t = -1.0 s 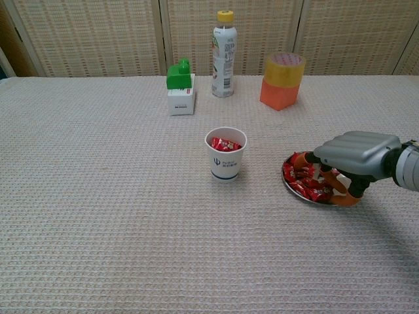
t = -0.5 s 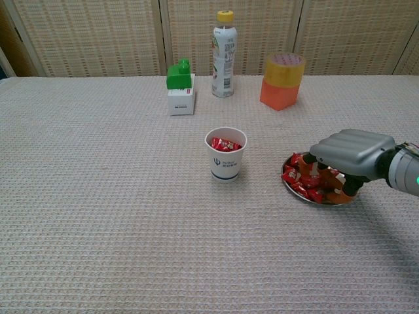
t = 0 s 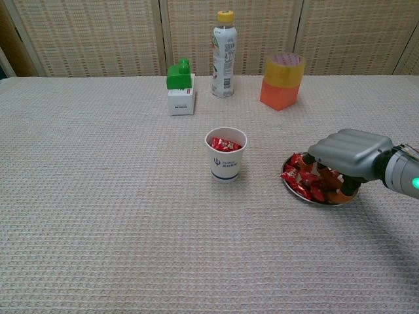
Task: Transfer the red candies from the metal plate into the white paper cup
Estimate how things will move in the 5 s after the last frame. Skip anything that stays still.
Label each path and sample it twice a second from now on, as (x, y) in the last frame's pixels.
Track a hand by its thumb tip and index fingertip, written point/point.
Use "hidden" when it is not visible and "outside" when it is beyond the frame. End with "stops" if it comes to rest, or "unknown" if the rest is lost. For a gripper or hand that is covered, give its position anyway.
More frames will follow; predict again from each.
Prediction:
red wrapped candy: (318, 182) (325, 180) (331, 180) (328, 173) (299, 151) (234, 137) stops
red wrapped candy: (307, 178) (305, 178) (306, 178) (307, 178) (306, 177) (306, 177) (306, 177) (306, 177) (308, 177) (313, 181) (319, 182)
robot hand: (327, 195)/(306, 172) (329, 192)/(317, 181) (331, 192)/(323, 185) (325, 184)/(321, 178) (292, 158)/(289, 151) (228, 143)/(226, 136) (235, 144)/(207, 98) (319, 177)/(279, 130) (335, 195)/(303, 164) (328, 199)/(305, 177) (325, 197)/(310, 180)

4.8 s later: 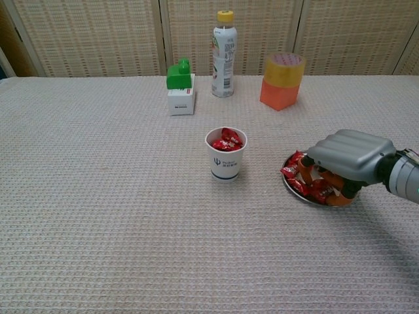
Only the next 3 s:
red wrapped candy: (321, 192) (326, 183) (291, 149) (245, 133) (231, 139) (232, 144) (232, 144)
red wrapped candy: (318, 185) (321, 178) (286, 145) (238, 132) (221, 138) (219, 140) (219, 142)
red wrapped candy: (298, 186) (301, 184) (308, 187) (312, 190) stops
robot hand: (326, 200)/(309, 183) (323, 191)/(311, 176) (286, 158)/(278, 143) (240, 142)/(234, 130) (232, 140)/(215, 111) (280, 137)/(250, 81) (342, 138)/(312, 70)

